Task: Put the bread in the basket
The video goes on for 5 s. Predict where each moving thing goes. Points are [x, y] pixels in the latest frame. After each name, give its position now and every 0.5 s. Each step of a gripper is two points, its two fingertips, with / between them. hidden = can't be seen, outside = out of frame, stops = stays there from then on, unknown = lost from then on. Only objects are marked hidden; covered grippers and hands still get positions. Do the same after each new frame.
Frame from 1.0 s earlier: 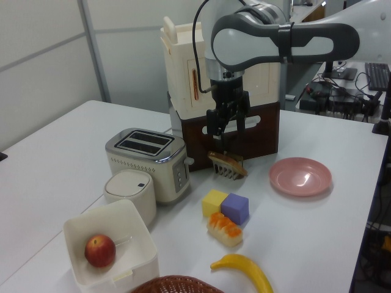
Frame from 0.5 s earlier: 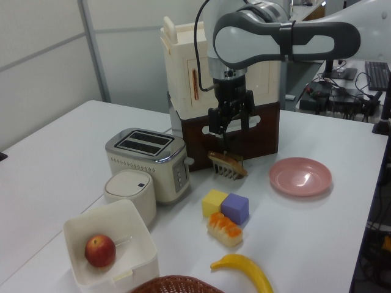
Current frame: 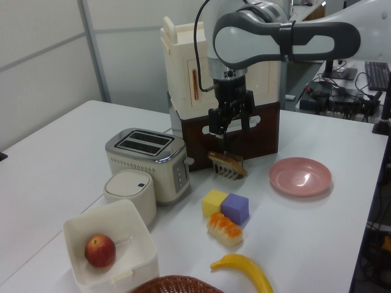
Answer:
bread roll with orange topping: [225, 230] [225, 230] [225, 230] [225, 230] [225, 230] [225, 230] [225, 230] [225, 230] [225, 230] [224, 227] [211, 218]
gripper: [245, 131]/[225, 145] [248, 133]/[228, 147] [248, 132]/[228, 147] [248, 132]/[228, 147] [249, 133]/[228, 147] [249, 139]/[229, 154] [242, 176]/[220, 193] [239, 201]/[218, 219] [239, 217]/[219, 237] [236, 232]/[222, 247] [223, 215]/[218, 221]

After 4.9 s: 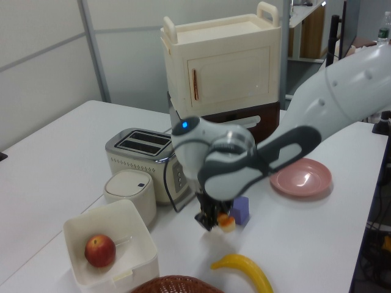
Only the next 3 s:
bread roll with orange topping: [217, 217] [191, 222] hidden hidden hidden hidden hidden
gripper: [226, 222]/[221, 229] [201, 225]/[198, 229] outside [205, 286]/outside [236, 189]/[211, 216] [263, 133]/[241, 148] [268, 123]/[247, 135]

